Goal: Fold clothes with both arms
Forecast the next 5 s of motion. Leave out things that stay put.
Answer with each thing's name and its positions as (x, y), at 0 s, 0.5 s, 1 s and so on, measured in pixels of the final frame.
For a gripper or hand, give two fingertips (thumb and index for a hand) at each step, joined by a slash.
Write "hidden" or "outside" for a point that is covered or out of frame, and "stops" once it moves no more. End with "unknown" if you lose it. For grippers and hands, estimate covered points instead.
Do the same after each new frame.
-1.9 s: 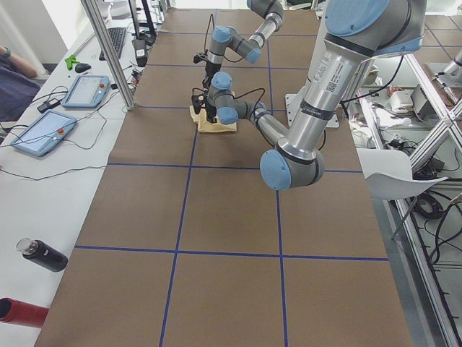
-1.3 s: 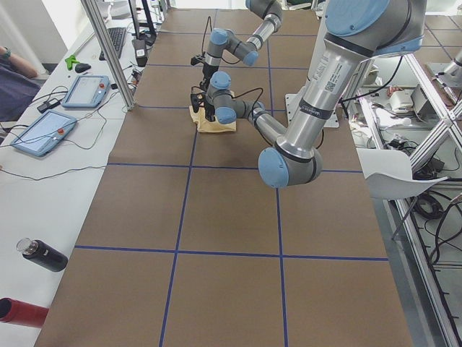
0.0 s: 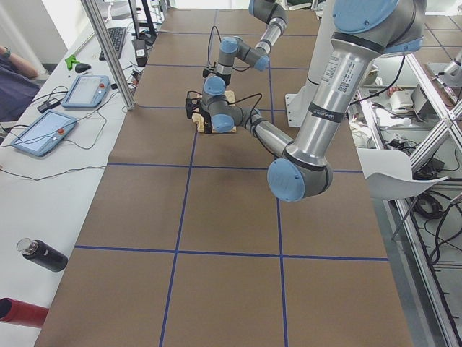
robot's left gripper: (206, 132)/(204, 116) (205, 135)/(204, 118) (205, 135)/(204, 119) (204, 135)/(202, 119) (197, 136)/(196, 119) (194, 140)/(193, 123) (194, 141)/(193, 123) (194, 142)/(193, 125) (191, 144)/(191, 127) (179, 158)/(185, 141) (155, 184)/(167, 166)
robot's right gripper: (215, 106)/(220, 100) (219, 113)/(220, 104) (209, 115)/(210, 105) (192, 112)/(193, 102) (185, 108)/(187, 98) (202, 114)/(202, 105) (197, 120)/(197, 109) (189, 121)/(189, 110) (187, 109)/(187, 99) (194, 74)/(195, 64) (203, 39)/(202, 29)

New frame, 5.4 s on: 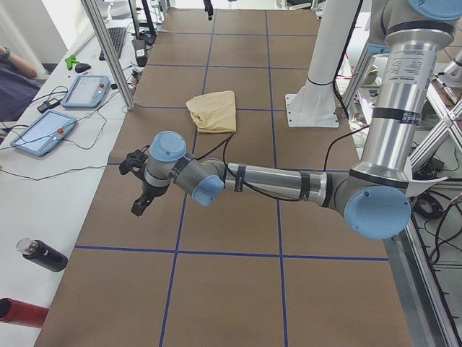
green-handled stick: (78, 53) (78, 53) (78, 53) (78, 53) (78, 53) (78, 53) (78, 53) (75, 52) (72, 51) (66, 44) (57, 34)
hand on the right: outside outside outside outside outside (38, 35)/(45, 36) (70, 59)/(74, 61) (66, 60)/(71, 62) (62, 61)/(67, 63) (53, 57)/(58, 59) (42, 51)/(47, 54)
robot's left gripper: (136, 216)/(155, 198) (139, 230)/(159, 212) (157, 256)/(176, 236) (176, 252)/(190, 230) (200, 244)/(209, 220) (201, 254)/(210, 229) (199, 256)/(209, 231) stops
robot's right gripper: (213, 16)/(209, 8) (218, 4)/outside (221, 1)/outside (222, 1)/outside (224, 5)/outside (225, 6)/(225, 1) stops

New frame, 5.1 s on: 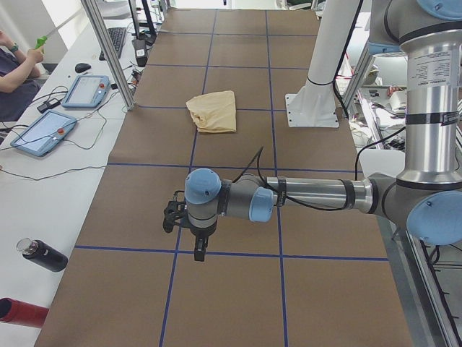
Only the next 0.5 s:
green-handled stick: (55, 31) (17, 37)
hand on the right: (39, 50)/(44, 53) (23, 46)/(31, 53)
hand on the left: (0, 35)/(2, 31) (3, 26)/(13, 17)

